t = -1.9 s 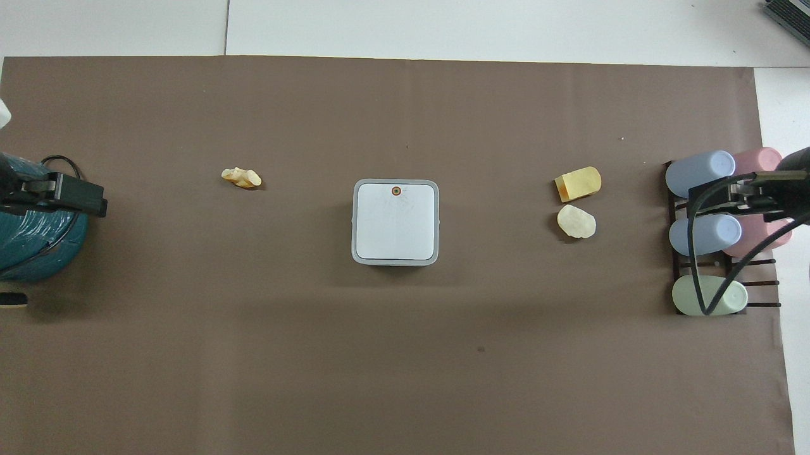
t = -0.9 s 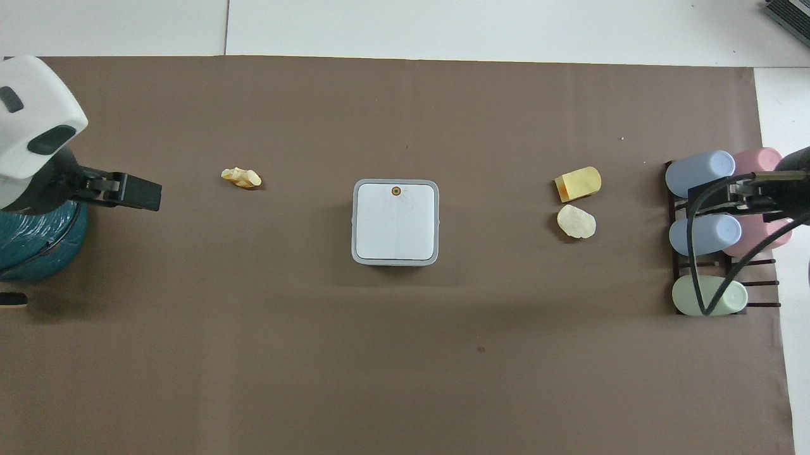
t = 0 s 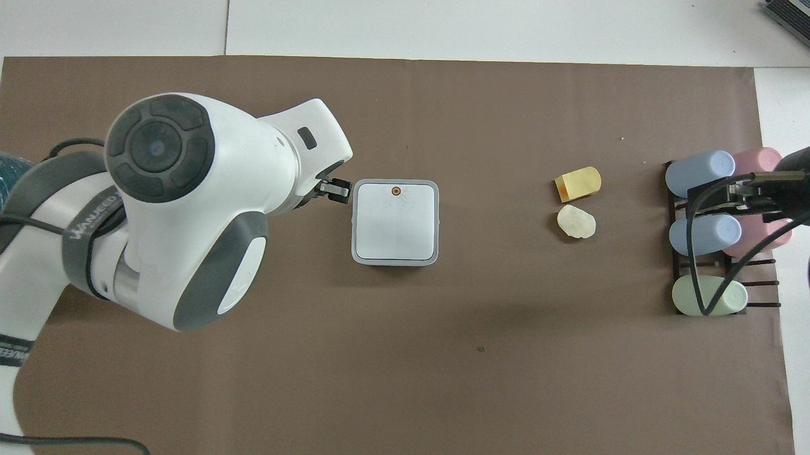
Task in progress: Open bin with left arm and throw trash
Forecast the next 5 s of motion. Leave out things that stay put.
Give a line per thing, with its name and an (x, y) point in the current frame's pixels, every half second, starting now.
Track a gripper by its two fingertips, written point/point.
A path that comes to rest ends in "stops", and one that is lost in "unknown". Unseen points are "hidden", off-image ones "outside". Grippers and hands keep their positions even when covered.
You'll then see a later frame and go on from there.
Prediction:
white bin lid: (396, 222) (396, 222) (396, 222) (396, 222) (396, 226) (395, 248) stops
pale oval food scrap: (576, 221) (576, 221) (576, 221) (576, 221) (576, 221) (576, 220) (580, 215) hidden (443, 188) (423, 196) (402, 205)
robot's left gripper: (328, 184)/(307, 179) (366, 176)/(366, 176) (384, 188)/(384, 187) (388, 189)/(388, 189) (370, 211)/(370, 211) (331, 251)/(331, 250) (284, 206)/(284, 206) (258, 179)/(253, 177) (267, 175)/(237, 167) (263, 173)/(219, 162) (265, 182)/(222, 170)
robot's right gripper: (764, 213)/(692, 210) (737, 205)/(669, 203) (637, 198)/(581, 196) (595, 197)/(549, 199) (590, 213)/(547, 219) (590, 215)/(549, 221) (582, 211)/(568, 213) (572, 202)/(567, 202) (483, 185)/(479, 182) (414, 191)/(411, 187) (420, 211)/(394, 180)

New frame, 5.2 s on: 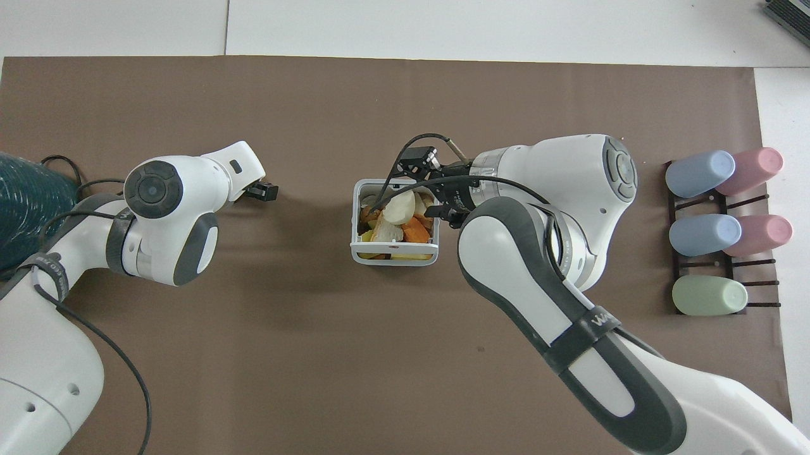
small knobbly peel scrap: hidden (260, 159) hidden hidden hidden hidden (367, 224) stops
yellow-orange food wedge: hidden (577, 183) (577, 183) (577, 183) (575, 182) (571, 181) (561, 174) (485, 171) (397, 186) (384, 204) (379, 204)
robot's left gripper: (266, 184)/(225, 174) (250, 172)/(247, 171) (271, 164)/(270, 163) (350, 208)/(348, 207) (383, 224)/(347, 214) (384, 220)/(332, 207) (300, 186)/(245, 182) (207, 170)/(148, 167) (188, 167)/(124, 164) (153, 170)/(85, 161) (109, 170)/(37, 162)
robot's right gripper: (428, 209)/(397, 173) (541, 171)/(495, 158) (604, 170)/(560, 182) (608, 174)/(568, 190) (600, 178)/(560, 190) (579, 182)/(558, 188) (561, 179)/(557, 179) (480, 172)/(475, 170) (390, 181)/(387, 178) (390, 206)/(380, 197) (403, 221)/(369, 189)

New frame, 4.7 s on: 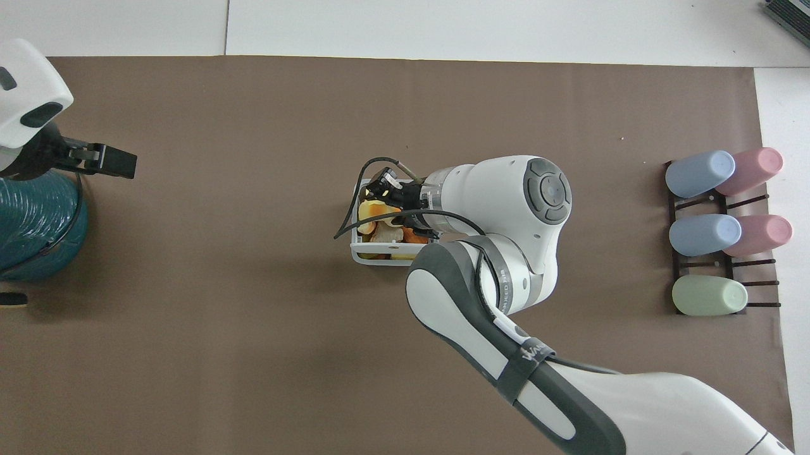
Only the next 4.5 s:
robot's left gripper: (128, 168)/(57, 159) (107, 180)/(36, 172) (103, 197)/(32, 190) (105, 198)/(34, 191) (87, 199)/(14, 192) (85, 202)/(13, 197) stops
robot's right gripper: (394, 216)/(373, 197) (405, 218)/(371, 185) (438, 192)/(397, 166) (442, 162)/(431, 158) (549, 133)/(522, 133) (648, 148)/(595, 146) (774, 191)/(703, 178) outside/(755, 205) outside/(740, 210) (790, 228)/(717, 218)

